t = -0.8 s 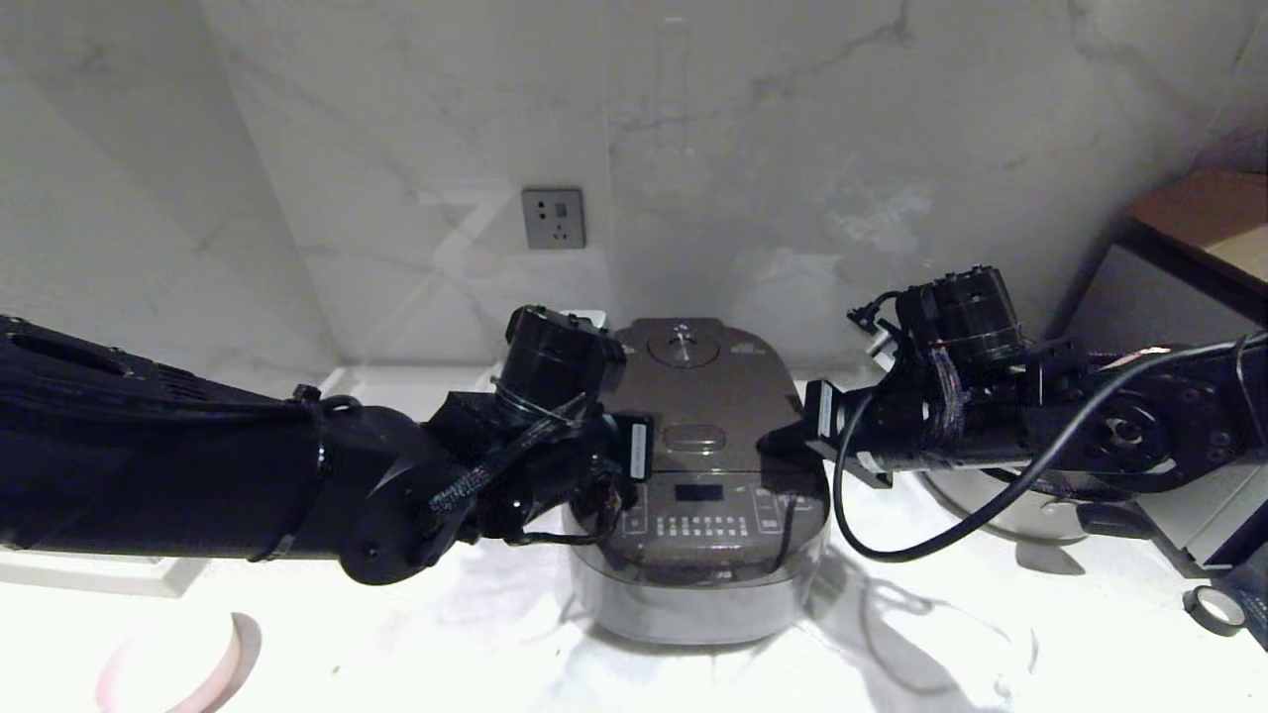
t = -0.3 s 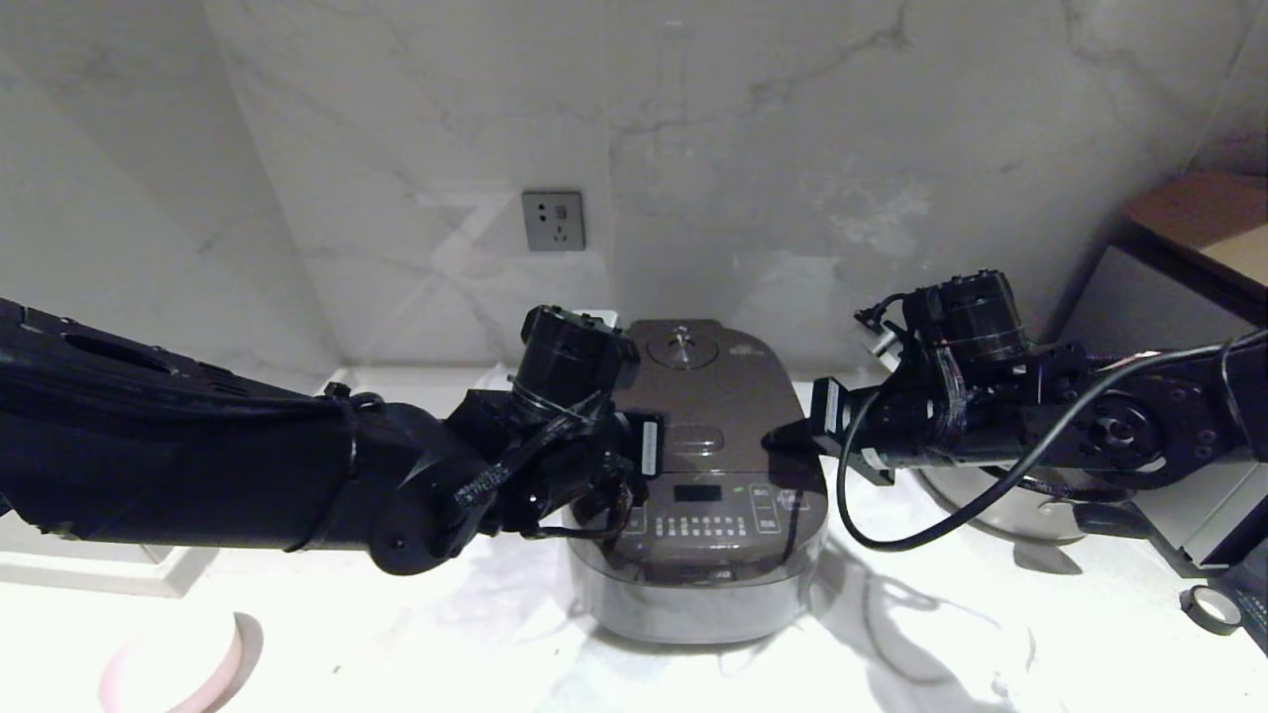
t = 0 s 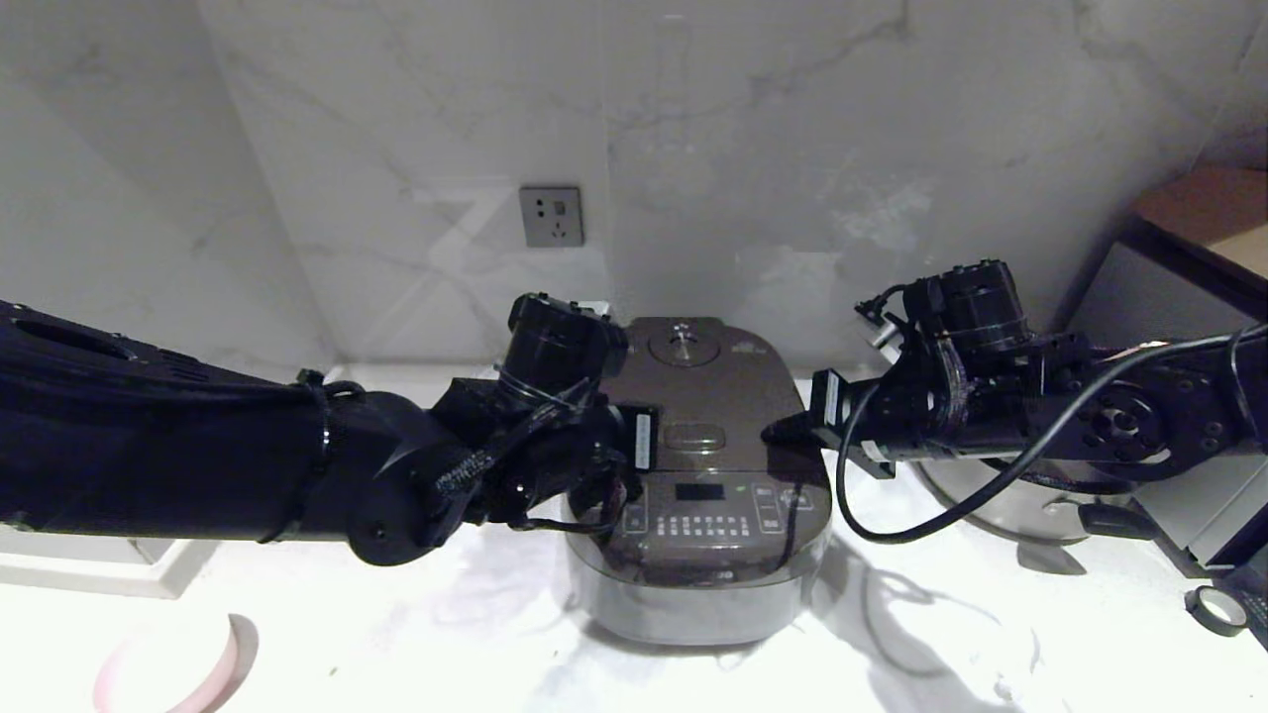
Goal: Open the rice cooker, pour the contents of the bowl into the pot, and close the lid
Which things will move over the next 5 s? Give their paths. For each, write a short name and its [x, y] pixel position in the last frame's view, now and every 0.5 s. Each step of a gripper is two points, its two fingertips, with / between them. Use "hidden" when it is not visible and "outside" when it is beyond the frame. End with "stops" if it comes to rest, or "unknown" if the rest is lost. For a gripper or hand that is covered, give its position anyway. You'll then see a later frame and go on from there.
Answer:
robot's left gripper: [623, 426]/[626, 427] [606, 374]/[610, 374] [598, 369]/[601, 369] [520, 397]/[523, 397] [337, 413]/[341, 413] outside outside outside outside stops
robot's right gripper: [772, 434]/[773, 435] [770, 407]/[771, 407] [777, 395]/[779, 396] [799, 414]/[800, 415] [826, 403]/[828, 404] [851, 388]/[852, 388] [856, 406]/[858, 406] [861, 417]/[862, 418] [818, 477]/[820, 477] [792, 507]/[794, 507] [785, 481]/[786, 481]

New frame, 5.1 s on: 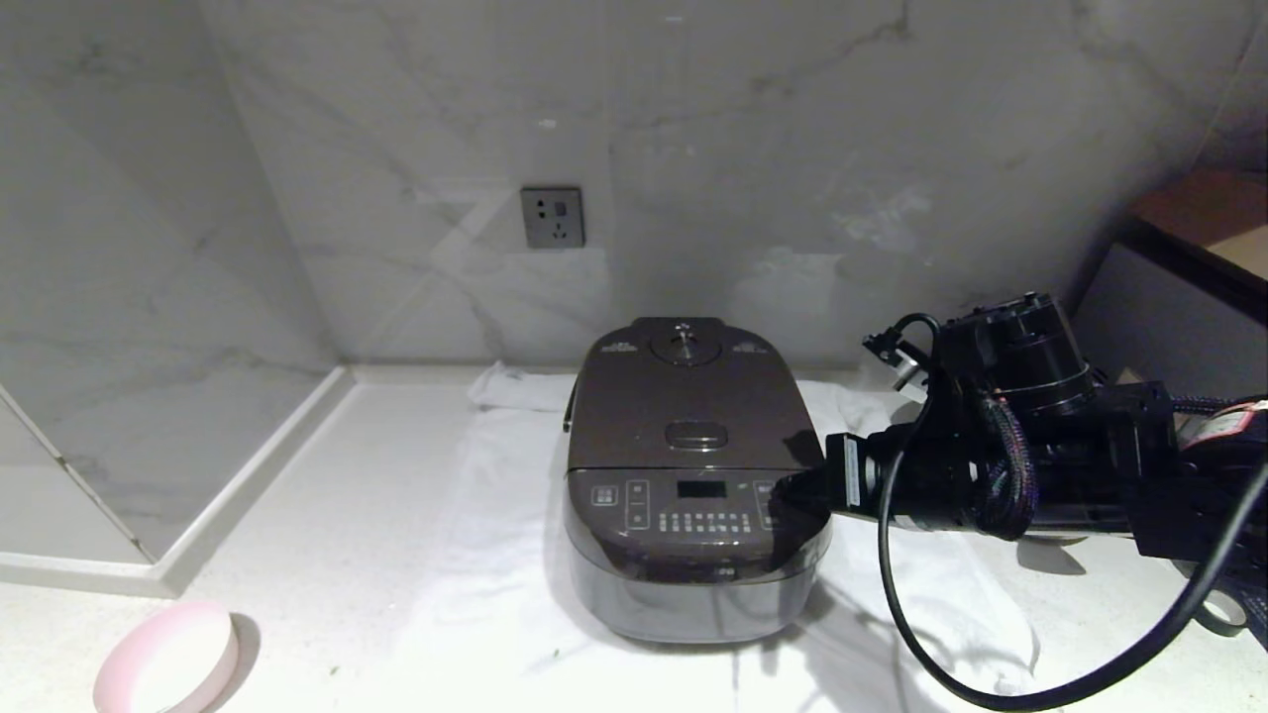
robot's right gripper: [784, 484]/[785, 484] [789, 485]/[791, 486] [786, 492]/[788, 493] [793, 463]/[795, 463] [839, 457]/[840, 457] [1018, 420]/[1019, 421] outside outside outside outside outside

